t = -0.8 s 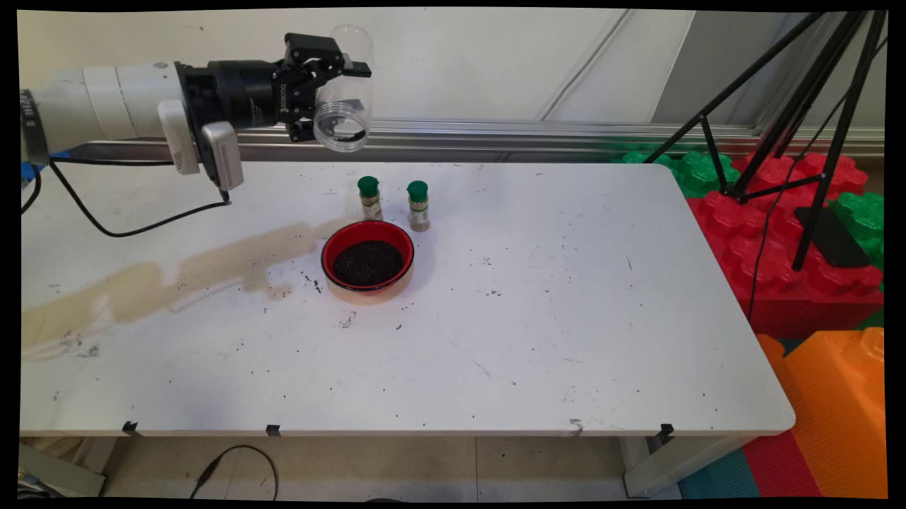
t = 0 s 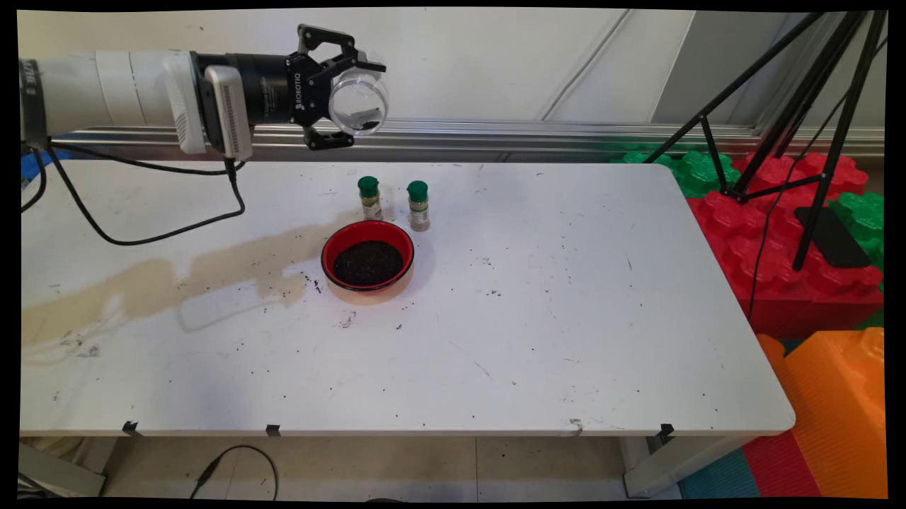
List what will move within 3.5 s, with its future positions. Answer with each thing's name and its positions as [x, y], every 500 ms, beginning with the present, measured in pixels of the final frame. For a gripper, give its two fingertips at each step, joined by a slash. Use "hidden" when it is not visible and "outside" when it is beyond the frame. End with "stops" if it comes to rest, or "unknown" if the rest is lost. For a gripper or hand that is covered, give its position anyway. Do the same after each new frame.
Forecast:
clear plastic jar: [358, 98] [369, 96] [382, 107] [394, 133] [401, 172] [403, 216] [402, 257] [401, 279]
robot gripper: [384, 68]/[378, 123] [397, 74]/[397, 126] [399, 87]/[409, 136] [404, 112]/[417, 157] [413, 152]/[421, 193] [419, 202]/[420, 235] [419, 242]/[416, 274] [419, 260]/[413, 291]

